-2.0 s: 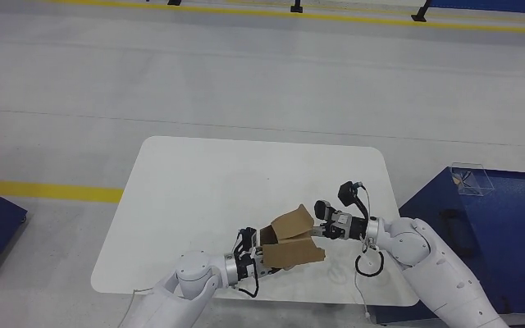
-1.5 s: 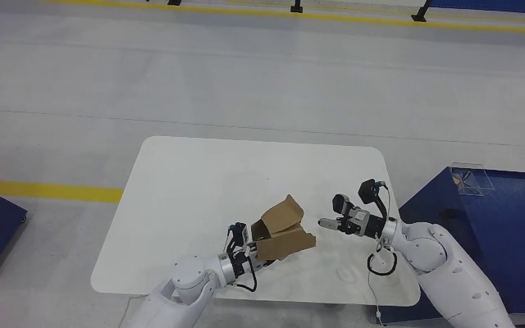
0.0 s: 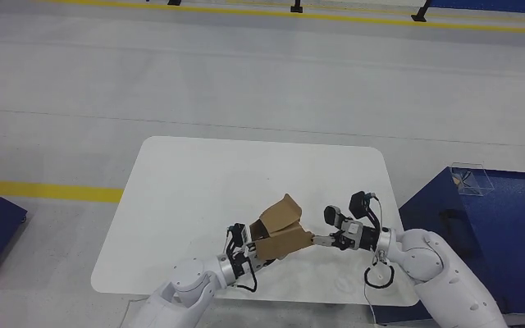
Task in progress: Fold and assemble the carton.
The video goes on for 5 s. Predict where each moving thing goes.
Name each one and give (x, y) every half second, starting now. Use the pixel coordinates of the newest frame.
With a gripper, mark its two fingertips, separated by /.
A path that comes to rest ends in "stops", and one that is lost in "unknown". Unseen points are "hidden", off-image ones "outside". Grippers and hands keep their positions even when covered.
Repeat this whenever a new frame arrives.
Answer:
robot's right gripper: (313, 241)/(325, 212) (300, 239)/(314, 211) (295, 241)/(309, 212) (308, 222)/(328, 200) (296, 220)/(324, 196) (291, 230)/(318, 202) (293, 229)/(320, 202) (294, 227)/(322, 201) (311, 235)/(336, 214) (304, 240)/(319, 218) (303, 236)/(317, 213)

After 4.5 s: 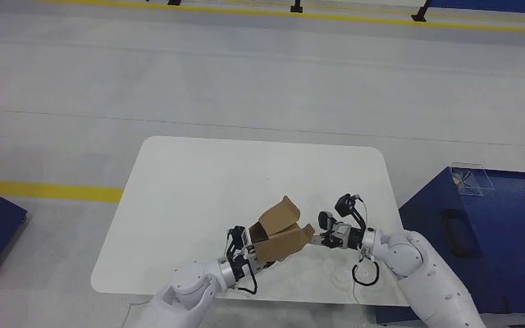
brown cardboard carton: (278, 234) (278, 235) (281, 235) (283, 235) (283, 234) (284, 234) (285, 233) (286, 232) (285, 231) (286, 234) (289, 249)
robot's left gripper: (288, 242)/(288, 242) (289, 243)/(289, 242) (291, 245)/(291, 244) (293, 245)/(293, 244) (294, 244)/(294, 244) (295, 243)/(295, 243) (295, 242)/(295, 242) (297, 241)/(297, 241) (296, 241)/(296, 241) (297, 236)/(297, 236) (305, 266)/(305, 266)
robot's right gripper: (304, 240)/(319, 218) (303, 236)/(317, 213) (301, 233)/(315, 209) (300, 232)/(314, 208) (301, 229)/(315, 206) (300, 234)/(314, 211) (304, 228)/(318, 207) (305, 224)/(319, 204) (356, 194)/(375, 183) (356, 194)/(377, 182) (361, 191)/(381, 182)

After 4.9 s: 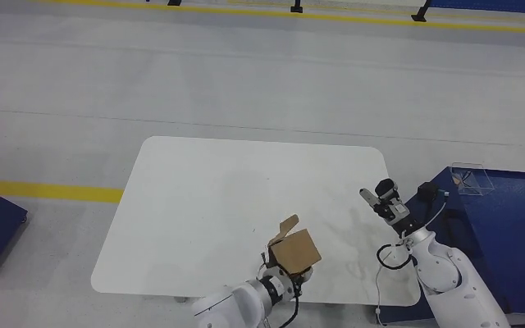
brown cardboard carton: (294, 248) (269, 252) (265, 249) (265, 245) stops
robot's left gripper: (307, 265)/(307, 265) (277, 264)/(276, 264) (281, 252)/(281, 251) (289, 254)/(273, 246) (306, 249)/(262, 214) (283, 266)/(260, 216) (278, 266)/(257, 215) (231, 273)/(256, 233) (244, 281)/(269, 241) (234, 286)/(256, 243) (240, 288)/(265, 248)
robot's right gripper: (361, 191)/(381, 182) (361, 191)/(381, 182) (361, 191)/(381, 182) (361, 191)/(381, 182) (361, 191)/(381, 182) (361, 191)/(381, 182) (354, 192)/(376, 183) (289, 214)/(322, 190) (270, 226)/(300, 200) (264, 232)/(294, 204) (268, 225)/(299, 199)

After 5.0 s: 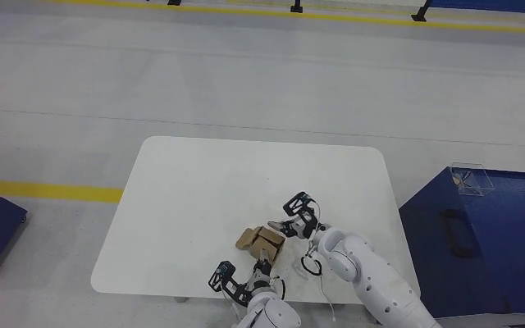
brown cardboard carton: (263, 244) (265, 243) (264, 244) (260, 240) (258, 238) (258, 238) (257, 238) (255, 239) stops
robot's left gripper: (240, 288)/(265, 248) (254, 282)/(276, 241) (242, 263)/(259, 218) (242, 263)/(258, 218) (247, 257)/(256, 217) (247, 243)/(253, 213) (241, 258)/(233, 243) (247, 259)/(241, 241) (243, 255)/(231, 240) (242, 251)/(228, 234) (229, 246)/(216, 231)
robot's right gripper: (268, 225)/(299, 199) (278, 219)/(310, 195) (289, 243)/(315, 212) (275, 231)/(304, 204) (275, 208)/(307, 188) (271, 207)/(305, 186) (259, 217)/(293, 191) (255, 223)/(287, 195) (254, 221)/(288, 192) (252, 224)/(284, 195) (251, 226)/(282, 196)

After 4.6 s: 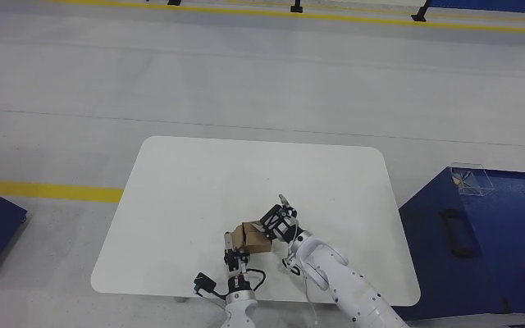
brown cardboard carton: (254, 238) (252, 235) (251, 233) (260, 231) (274, 231) (276, 231) stops
robot's left gripper: (240, 251)/(226, 233) (228, 245)/(214, 231) (222, 233)/(207, 227) (236, 231)/(225, 223) (260, 234)/(249, 225) (260, 229)/(258, 210) (258, 233)/(263, 207) (248, 247)/(265, 217) (260, 241)/(269, 224) (263, 243)/(272, 222) (268, 241)/(274, 226)
robot's right gripper: (251, 225)/(283, 195) (251, 226)/(282, 196) (251, 226)/(283, 195) (271, 205)/(308, 182) (288, 197)/(325, 178) (290, 200)/(328, 181) (288, 204)/(326, 187) (280, 211)/(316, 190) (277, 212)/(313, 192) (288, 205)/(325, 188) (282, 212)/(319, 192)

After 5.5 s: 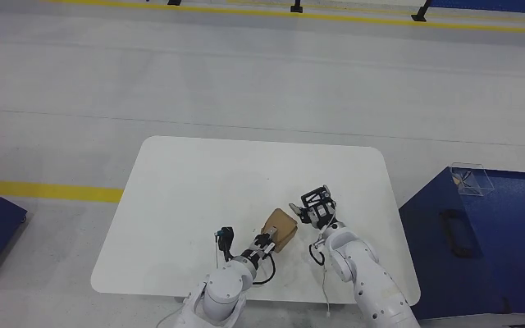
robot's right gripper: (288, 206)/(326, 188) (282, 212)/(317, 190) (283, 213)/(317, 191) (287, 208)/(323, 189) (282, 212)/(317, 191) (280, 215)/(314, 192) (279, 215)/(313, 192) (282, 210)/(316, 188) (277, 219)/(309, 194) (284, 206)/(317, 187) (285, 204)/(315, 184)

